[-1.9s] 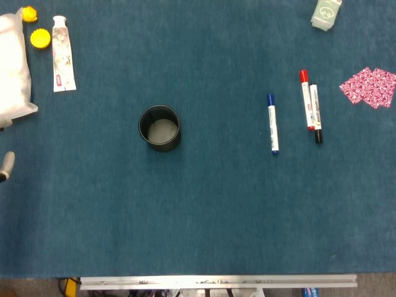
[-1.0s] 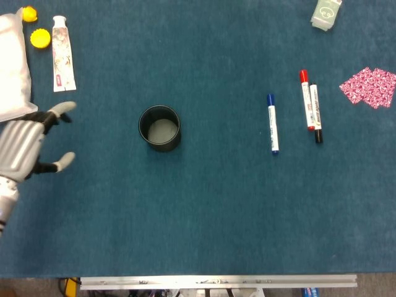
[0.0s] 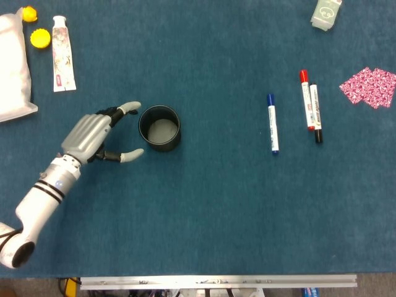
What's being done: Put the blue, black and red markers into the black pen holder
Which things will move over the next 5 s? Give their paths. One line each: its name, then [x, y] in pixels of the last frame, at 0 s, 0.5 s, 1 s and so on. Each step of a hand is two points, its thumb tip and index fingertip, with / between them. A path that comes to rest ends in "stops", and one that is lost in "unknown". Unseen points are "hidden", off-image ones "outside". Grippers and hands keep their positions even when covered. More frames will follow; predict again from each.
black pen holder: [160, 128] [161, 128] [164, 129] [169, 130] [171, 129] [163, 127] [155, 129] [155, 132] [152, 130] [150, 128] [150, 127]
left robot hand: [143, 150]/[140, 105] [155, 150]/[154, 101] [166, 150]/[165, 98] [173, 150]/[174, 101] [176, 152]/[178, 105] [169, 151]/[168, 102] [161, 155]/[164, 105] [161, 158]/[166, 110] [159, 156]/[163, 107] [157, 154]/[161, 104] [157, 152]/[161, 103]
right robot hand: outside outside outside outside outside outside [335, 142]/[324, 133] [302, 152]/[288, 146] [281, 148]/[269, 145] [273, 144]/[262, 141] [270, 142]/[261, 139]

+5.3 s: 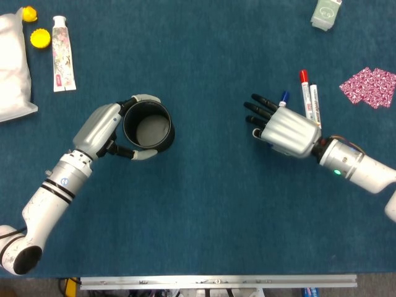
black pen holder: [149, 126] [147, 124] [157, 129] [173, 136] [186, 135] [187, 129] [177, 128] [171, 130] [169, 134] stops
blue marker: [277, 119] [267, 116] [243, 113] [210, 122] [195, 132] [190, 133] [185, 131] [177, 136] [175, 139] stops
left robot hand: [157, 151]/[160, 101] [155, 149]/[158, 100] [163, 154]/[168, 104] [177, 160]/[183, 112] [187, 159]/[195, 109] [188, 154]/[197, 103] [180, 153]/[189, 104] [174, 156]/[183, 106] [172, 159]/[181, 110] stops
right robot hand: [269, 141]/[260, 138] [260, 140]/[257, 134] [240, 133]/[239, 125] [211, 143]/[211, 133] [197, 154]/[196, 144] [201, 149]/[190, 126] [249, 128]/[227, 95] [310, 121]/[294, 102] [338, 129]/[317, 111] [343, 139]/[324, 127] [324, 140]/[312, 136]

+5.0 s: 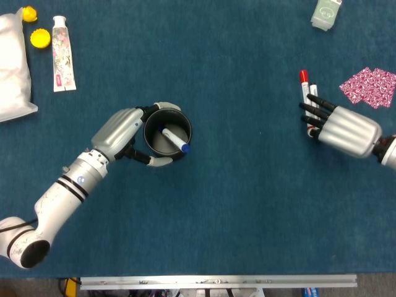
black pen holder: [168, 134] [167, 134] [167, 134] [165, 134] [163, 133] [164, 132] [169, 132] [176, 131] [178, 130] [174, 129] [166, 129]
blue marker: [174, 139] [173, 139] [174, 139] [172, 138] [170, 138] [171, 137] [175, 137] [181, 135] [182, 136] [174, 139] [166, 139]
black marker: [316, 113] [316, 113] [316, 113] [317, 113] [317, 112] [293, 111] [245, 111] [202, 124] [187, 131] [183, 132] [174, 133]
red marker: [307, 100] [307, 100] [307, 100] [307, 100] [305, 99] [296, 100] [291, 100] stops
left robot hand: [172, 160]/[180, 110] [171, 160]/[179, 110] [171, 160]/[180, 110] [169, 160]/[178, 109] [168, 159]/[176, 109] [169, 158]/[177, 108] [173, 157]/[181, 107] [178, 156]/[187, 106] [181, 156]/[191, 105] [177, 155]/[186, 103] [170, 155]/[179, 103]
right robot hand: [324, 140]/[312, 136] [317, 139]/[306, 136] [319, 136]/[308, 134] [317, 135]/[306, 133] [314, 134]/[303, 131] [295, 132]/[287, 126] [254, 132]/[251, 120] [216, 140]/[213, 127] [200, 146]/[195, 123] [212, 140]/[192, 81] [272, 113]/[255, 85]

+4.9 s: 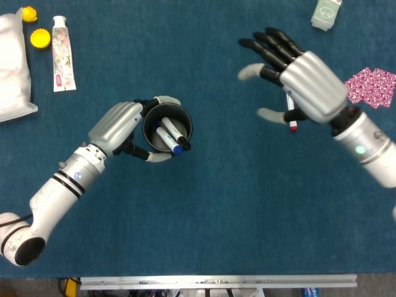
black pen holder: [168, 129] [165, 129] [164, 128] [161, 127] [160, 126] [160, 126] [159, 126] [158, 126] [162, 129] [170, 131] [176, 130]
blue marker: [167, 139] [165, 139] [163, 138] [160, 137] [160, 136] [160, 135] [159, 135] [159, 136] [162, 139] [170, 140] [175, 140]
black marker: [176, 133] [173, 133] [172, 133] [169, 131] [168, 130] [168, 129] [167, 129] [167, 129] [170, 133] [178, 135] [183, 134]
red marker: [290, 100] [290, 100] [290, 100] [290, 100] [290, 100] [293, 100] [298, 98] [290, 98] [248, 103] [208, 113] [185, 123]
left robot hand: [171, 155]/[180, 103] [168, 155]/[178, 104] [167, 155]/[176, 104] [165, 154]/[173, 102] [165, 152]/[172, 101] [164, 152]/[172, 101] [164, 152]/[171, 101] [163, 152]/[171, 101] [166, 156]/[174, 105] [173, 157]/[181, 106] [178, 156]/[186, 105]
right robot hand: [259, 112]/[239, 77] [307, 120]/[291, 104] [314, 122]/[297, 114] [299, 121]/[285, 117] [294, 119]/[281, 116] [294, 117]/[282, 114] [296, 116]/[284, 112] [289, 116]/[281, 110] [250, 120]/[249, 110] [215, 127]/[212, 113] [193, 135]/[190, 120]

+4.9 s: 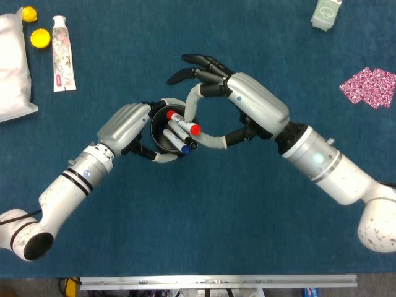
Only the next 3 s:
black pen holder: [175, 131] [178, 129] [180, 131] [184, 135] [184, 140] [178, 140] [177, 140]
blue marker: [174, 140] [178, 139] [179, 140] [182, 144] [183, 149] [174, 148] [171, 146]
black marker: [183, 134] [186, 132] [185, 135] [188, 140] [188, 145] [180, 146] [178, 145]
red marker: [183, 123] [191, 124] [193, 133] [196, 137] [195, 142] [186, 141] [185, 144]
left robot hand: [177, 157]/[186, 105] [180, 155]/[189, 103] [182, 157]/[192, 106] [184, 159]/[194, 111] [182, 164]/[192, 118] [179, 164]/[187, 108] [132, 146]/[139, 85]
right robot hand: [192, 135]/[189, 120] [197, 134]/[194, 121] [207, 135]/[186, 60] [258, 100]/[250, 21] [283, 90]/[280, 13] [291, 89]/[288, 12] [340, 89]/[336, 32]

